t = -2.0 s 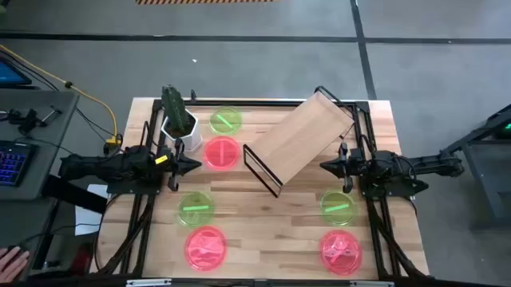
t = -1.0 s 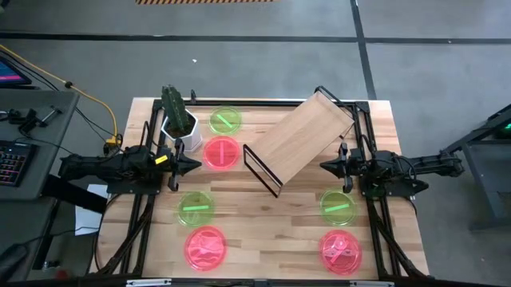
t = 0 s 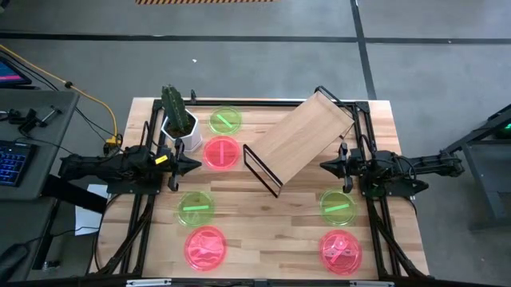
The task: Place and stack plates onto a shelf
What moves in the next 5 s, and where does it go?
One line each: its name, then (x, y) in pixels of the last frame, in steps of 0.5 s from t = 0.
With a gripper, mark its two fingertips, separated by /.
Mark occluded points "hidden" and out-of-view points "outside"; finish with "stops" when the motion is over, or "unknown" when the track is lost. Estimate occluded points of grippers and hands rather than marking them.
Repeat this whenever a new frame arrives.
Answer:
green plastic plate: (338, 208) (338, 208) (338, 208) (338, 208) (338, 208) (338, 208) (338, 208) (338, 208) (337, 207) (337, 207) (326, 208)
robot's right gripper: (320, 165)/(320, 165) (320, 165)/(320, 165) (320, 165)/(320, 165) (320, 165)/(320, 165) (320, 163)/(320, 163) (328, 167)/(328, 167) (317, 192)/(317, 192) (341, 224)/(341, 224) (348, 210)/(348, 210) (345, 204)/(345, 204) (332, 205)/(332, 205)

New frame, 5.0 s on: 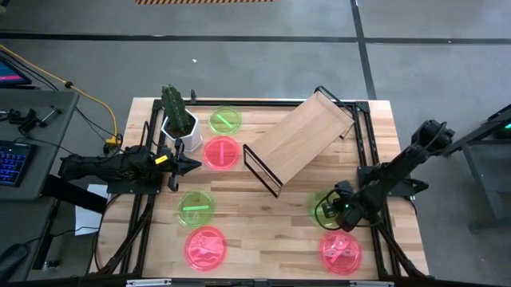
green plastic plate: (326, 208) (324, 206) (323, 206) (322, 206) (320, 209) (313, 221) (308, 226) (299, 200) (312, 154) (332, 134) (337, 133)
robot's right gripper: (332, 206)/(332, 206) (330, 193)/(330, 193) (338, 193)/(342, 191) (332, 197)/(339, 195) (334, 201)/(334, 201) (329, 213)/(329, 213) (326, 215)/(326, 215) (314, 196)/(314, 196) (328, 121)/(328, 121) (333, 117)/(333, 117) (329, 126)/(329, 126)

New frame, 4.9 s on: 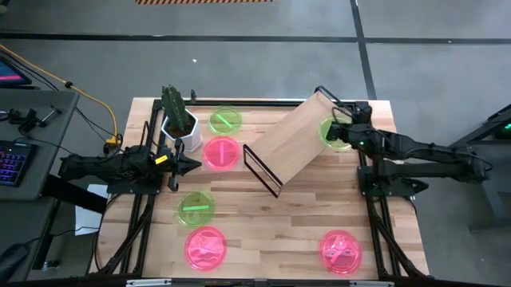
green plastic plate: (337, 133) (338, 133) (339, 131) (333, 122) (330, 119) stops
robot's left gripper: (202, 164)/(202, 164) (202, 164)/(202, 164) (202, 164)/(202, 164) (202, 164)/(202, 164) (202, 164)/(202, 164) (202, 164)/(202, 164) (201, 164)/(201, 164) (201, 163)/(201, 163) (206, 155)/(206, 162) (219, 167)/(218, 177) (218, 164)/(218, 174)
robot's right gripper: (332, 123)/(332, 123) (334, 124)/(334, 124) (329, 128)/(329, 128) (322, 117)/(322, 117) (318, 112)/(318, 112) (316, 121)/(316, 121) (298, 153)/(298, 153) (295, 152)/(296, 146) stops

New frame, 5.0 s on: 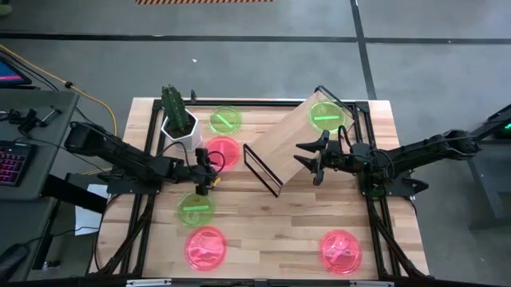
pink plastic plate: (222, 153) (222, 152) (220, 149) (223, 151) (219, 130) (249, 123) (274, 134) (281, 138) (285, 139) (290, 137) (289, 140)
robot's left gripper: (218, 164)/(218, 174) (220, 160)/(220, 169) (219, 163)/(219, 164) (223, 166)/(223, 166) (219, 145)/(219, 145) (247, 137)/(247, 137) (271, 155)/(271, 155) (274, 151)/(274, 151) (276, 155)/(276, 155) (280, 153)/(280, 153) (281, 155)/(280, 156)
robot's right gripper: (294, 155)/(296, 146) (294, 155)/(296, 146) (294, 155)/(296, 146) (294, 155)/(296, 146) (294, 155)/(296, 146) (296, 149)/(298, 140) (298, 145)/(300, 136) stops

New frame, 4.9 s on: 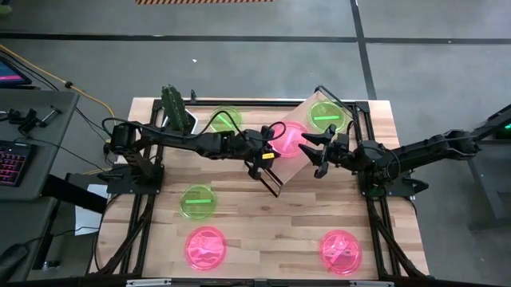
robot's left gripper: (281, 155)/(280, 155) (281, 153)/(280, 157) (247, 144)/(246, 150) (228, 135)/(229, 141) (233, 122)/(234, 127) (230, 128)/(230, 132) (231, 130)/(232, 134) (231, 132)/(232, 135) (228, 129)/(229, 133) stops

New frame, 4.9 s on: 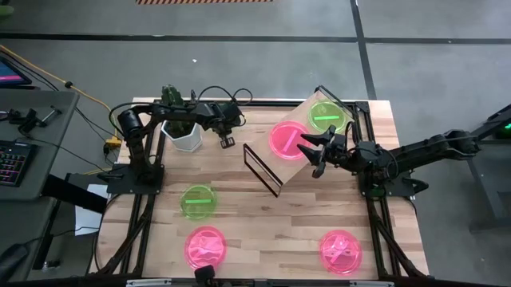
green plastic plate: (224, 118) (233, 114) (243, 109) (258, 107) (283, 108) (307, 108) (323, 109) (327, 110) (329, 112) (325, 113) (322, 116)
robot's left gripper: (227, 130)/(227, 130) (230, 125)/(230, 125) (237, 123)/(237, 123) (256, 123)/(256, 123) (278, 121)/(278, 121) (299, 121)/(299, 121) (314, 127)/(314, 127) (316, 129)/(316, 129) (318, 125)/(318, 125) (319, 122)/(317, 126) (315, 116)/(313, 121)
robot's right gripper: (297, 144)/(300, 136) (297, 144)/(300, 136) (298, 142)/(301, 134) (300, 139)/(304, 131) (305, 150)/(306, 140) (313, 159)/(313, 147) stops

